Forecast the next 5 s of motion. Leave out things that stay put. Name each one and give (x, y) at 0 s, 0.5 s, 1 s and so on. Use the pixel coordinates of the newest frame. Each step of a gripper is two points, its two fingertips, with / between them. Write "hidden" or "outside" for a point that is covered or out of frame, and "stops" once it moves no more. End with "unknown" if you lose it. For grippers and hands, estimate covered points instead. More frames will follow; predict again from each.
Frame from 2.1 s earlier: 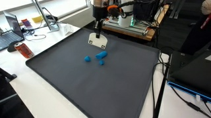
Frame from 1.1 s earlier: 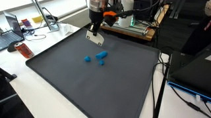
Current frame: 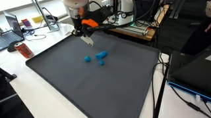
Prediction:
white dough scraper: (87, 40) (86, 43) (88, 47) (90, 49) (94, 47) (96, 44) (98, 43) (101, 44) (102, 45) (102, 45) (101, 46)
gripper: (84, 35)/(84, 36) (83, 38)/(83, 39) (84, 43)/(84, 43) (88, 45)/(87, 46) (91, 44)/(91, 45) (94, 38)/(94, 39) (97, 39)/(97, 39) (100, 40)/(100, 41) (100, 41)/(100, 41) (101, 41)/(101, 42) (100, 42)/(100, 43)

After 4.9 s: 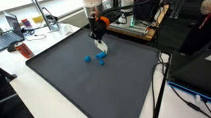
white dough scraper: (101, 46) (100, 48) (100, 49) (100, 50) (101, 51) (101, 52) (100, 52) (101, 52) (102, 52) (102, 50) (102, 47)
gripper: (100, 42)/(100, 43) (99, 44)/(98, 44) (99, 46)/(98, 46) (99, 47)/(99, 47) (99, 48)/(99, 48) (99, 48)/(98, 49) (98, 49)/(98, 50) (99, 49)/(99, 49) (100, 48)/(100, 48) (101, 47)/(100, 47) (100, 43)/(100, 44)

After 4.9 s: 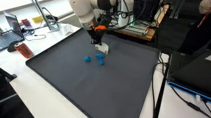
white dough scraper: (102, 48) (100, 44) (97, 42) (99, 35) (97, 31) (96, 32) (97, 35) (99, 37) (100, 39) (99, 38) (98, 35)
gripper: (100, 44)/(100, 45) (98, 41)/(98, 42) (96, 39)/(96, 39) (98, 31)/(98, 31) (97, 26)/(96, 26) (95, 28)/(95, 28) (96, 32)/(96, 32) (99, 34)/(98, 34) (100, 35)/(99, 35) (99, 34)/(98, 34) (97, 30)/(96, 30)

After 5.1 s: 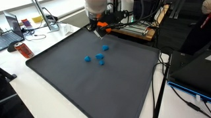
white dough scraper: (97, 34) (95, 35) (94, 37) (93, 39) (93, 42) (96, 42) (100, 41) (102, 40) stops
gripper: (96, 29)/(96, 29) (91, 30)/(91, 30) (91, 33)/(90, 33) (90, 36)/(90, 36) (90, 39)/(90, 40) (94, 39)/(94, 40) (99, 39)/(99, 39) (101, 37)/(101, 37) (103, 37)/(103, 37) (103, 37)/(103, 37) (100, 37)/(100, 37)

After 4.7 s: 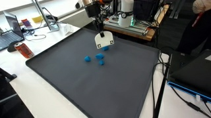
white dough scraper: (104, 40) (103, 41) (102, 43) (101, 44) (99, 44) (97, 43) (97, 43) (97, 41) (99, 41) (102, 40) (107, 36)
gripper: (102, 37)/(103, 37) (99, 38)/(99, 38) (98, 41)/(98, 41) (99, 41)/(99, 41) (97, 41)/(97, 41) (96, 41)/(96, 41) (96, 40)/(96, 40) (96, 39)/(96, 39) (98, 38)/(98, 38) (103, 39)/(103, 40) (106, 32)/(107, 33)

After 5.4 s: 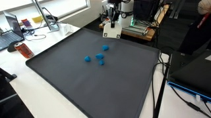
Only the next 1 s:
white dough scraper: (112, 30) (118, 26) (123, 20)
gripper: (112, 27)/(112, 27) (117, 22)/(117, 22) (123, 16)/(123, 16)

